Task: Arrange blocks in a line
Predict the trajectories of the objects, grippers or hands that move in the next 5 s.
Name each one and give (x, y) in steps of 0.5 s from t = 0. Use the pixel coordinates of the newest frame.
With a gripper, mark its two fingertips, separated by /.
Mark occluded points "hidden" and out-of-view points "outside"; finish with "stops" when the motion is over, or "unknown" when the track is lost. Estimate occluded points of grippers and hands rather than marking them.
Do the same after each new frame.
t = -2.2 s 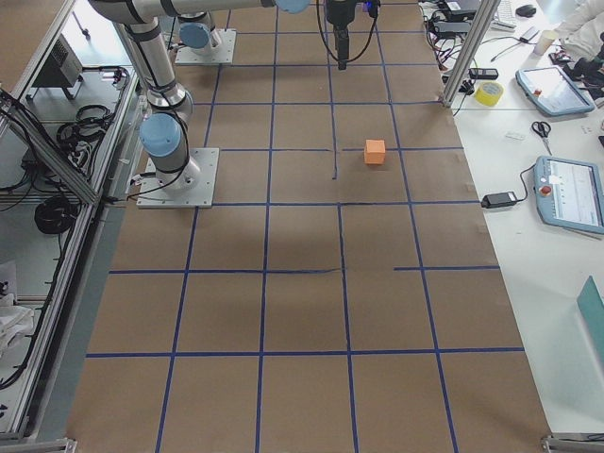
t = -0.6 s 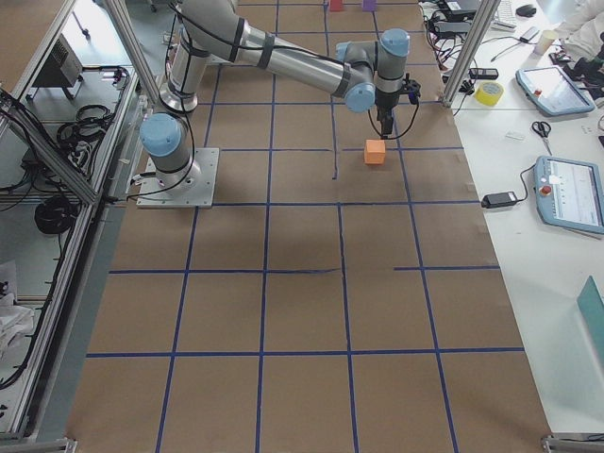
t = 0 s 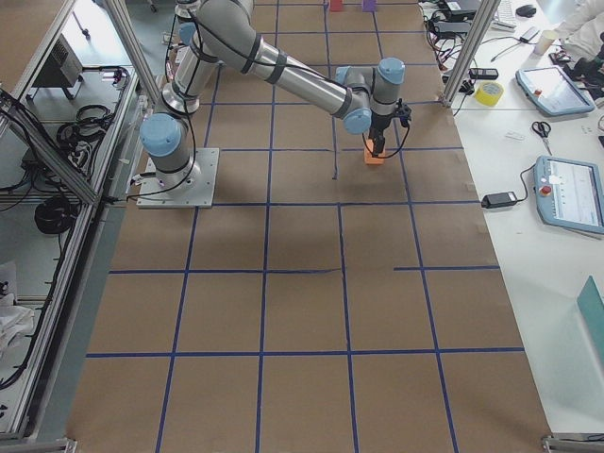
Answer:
orange block: (375, 152) (377, 151) (376, 140) (365, 111) (355, 85) (355, 92) stops
robot's right gripper: (373, 138)/(377, 155) (374, 144)/(376, 158) (381, 134)/(382, 144) (370, 88)/(370, 98) (353, 81)/(354, 90) (353, 89)/(355, 97) (352, 89)/(353, 97) (351, 89)/(352, 97) (349, 87)/(351, 96) (348, 85)/(350, 97) (361, 73)/(365, 89)

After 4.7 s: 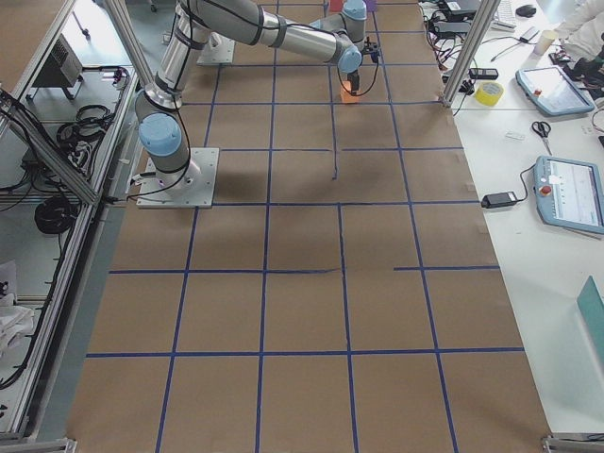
orange block: (350, 92) (350, 92) (350, 92) (350, 92) (350, 92) (350, 91) (351, 86) (359, 54) (366, 22) (363, 14) (358, 8)
robot's left gripper: outside outside/(350, 1) (368, 14)/(370, 26) (367, 50)/(370, 63) (360, 73)/(363, 86) (352, 87)/(353, 100) (352, 89)/(353, 98) (361, 66)/(363, 74) (366, 24)/(367, 31) outside/(364, 4) outside
robot's right gripper: (353, 78)/(356, 93) (364, 74)/(367, 91) (355, 61)/(357, 80) (329, 40)/(331, 60) (326, 40)/(329, 59) (326, 47)/(328, 65) stops

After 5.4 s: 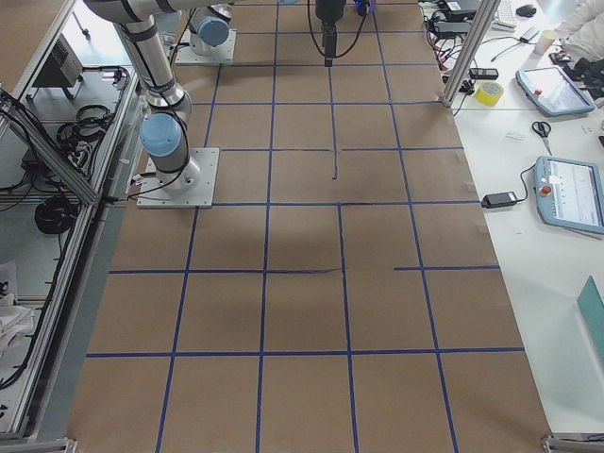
robot's left gripper: outside/(352, 1) outside/(350, 7) (350, 4)/(350, 11) (352, 4)/(352, 14) outside/(353, 12) outside/(351, 7) outside/(356, 1) outside outside outside outside

